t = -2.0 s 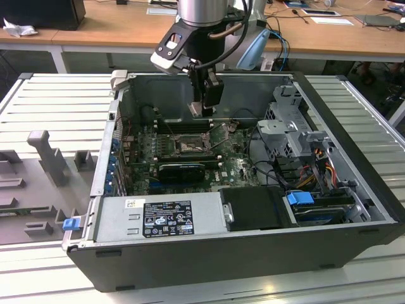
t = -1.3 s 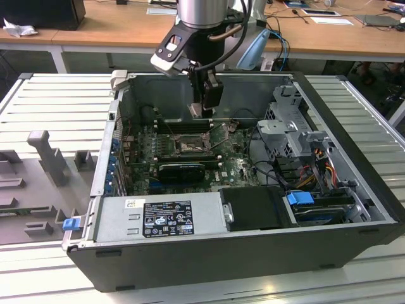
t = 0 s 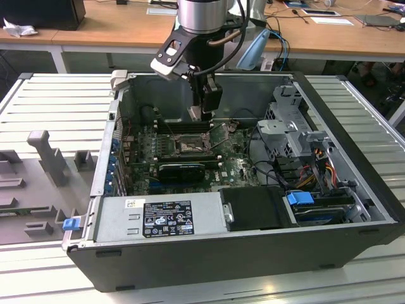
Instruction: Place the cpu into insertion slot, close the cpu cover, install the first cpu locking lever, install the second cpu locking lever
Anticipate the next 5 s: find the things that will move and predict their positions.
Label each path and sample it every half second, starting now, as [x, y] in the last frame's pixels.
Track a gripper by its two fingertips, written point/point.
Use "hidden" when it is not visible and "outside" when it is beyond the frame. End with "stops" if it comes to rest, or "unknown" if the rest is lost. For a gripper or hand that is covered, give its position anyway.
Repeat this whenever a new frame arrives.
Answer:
silver square CPU: [201, 113] [201, 113] [201, 114] [200, 115] [200, 116] [200, 117] [199, 119] [199, 124] [199, 128] [199, 130] [197, 133]
gripper: [205, 121]/[199, 108] [205, 122]/[199, 109] [205, 122]/[199, 109] [205, 123]/[199, 110] [205, 124]/[199, 111] [205, 125]/[199, 112] [203, 127]/[198, 114] [202, 133]/[199, 119] [201, 137]/[199, 124] [200, 140]/[199, 126] [199, 141]/[197, 128]

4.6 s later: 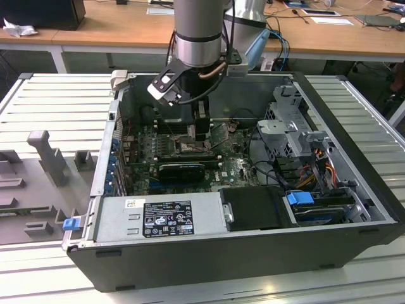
silver square CPU: [199, 132] [196, 134] [195, 136] [193, 137] [192, 139] [191, 141] stops
gripper: [200, 140]/[199, 127] [198, 141]/[197, 129] [196, 143]/[194, 130] [194, 145]/[192, 133] [192, 147]/[190, 135] [192, 150]/[191, 137] stops

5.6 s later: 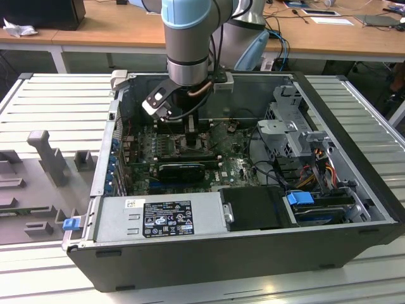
gripper: [192, 147]/[191, 139] [191, 144]/[191, 142] [191, 142]/[191, 142] [191, 141]/[191, 141] [193, 141]/[193, 141] [195, 141]/[195, 141] [195, 138]/[195, 137] [198, 137]/[198, 136] stops

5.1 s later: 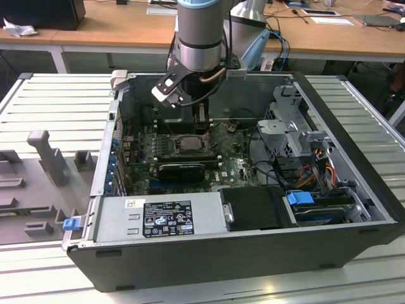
gripper: [200, 134]/[200, 134] [200, 134]/[200, 134] [204, 134]/[204, 134] [206, 133]/[206, 133] [207, 131]/[207, 131] [207, 127]/[207, 127] [212, 127]/[212, 127] [214, 127]/[214, 127] [219, 127]/[219, 127] [223, 127]/[223, 127] [227, 127]/[227, 127]

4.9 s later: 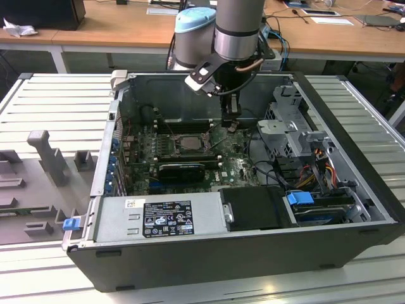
metal CPU cover frame: [217, 136] [217, 136] [217, 136] [217, 136] [215, 135] [211, 135] [207, 134] [200, 137] [191, 143] stops
gripper: [226, 127]/[226, 127] [231, 127]/[231, 127] [235, 130]/[235, 129] [233, 131]/[233, 131] [230, 131]/[230, 131] [224, 131]/[224, 131] [216, 131]/[216, 131] [209, 132]/[209, 132] [206, 136]/[206, 136] [201, 137]/[201, 137] [193, 137]/[193, 137]

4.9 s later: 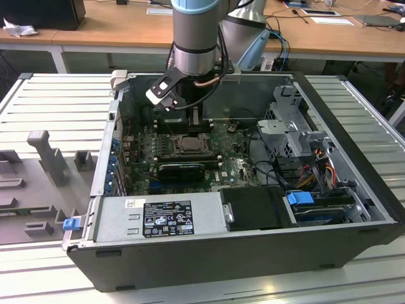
gripper: [194, 137]/[194, 137] [192, 137]/[192, 137] [191, 137]/[191, 137] [191, 135]/[191, 135] [191, 132]/[191, 132] [192, 129]/[192, 129] [192, 127]/[192, 127] [192, 125]/[192, 125] stops

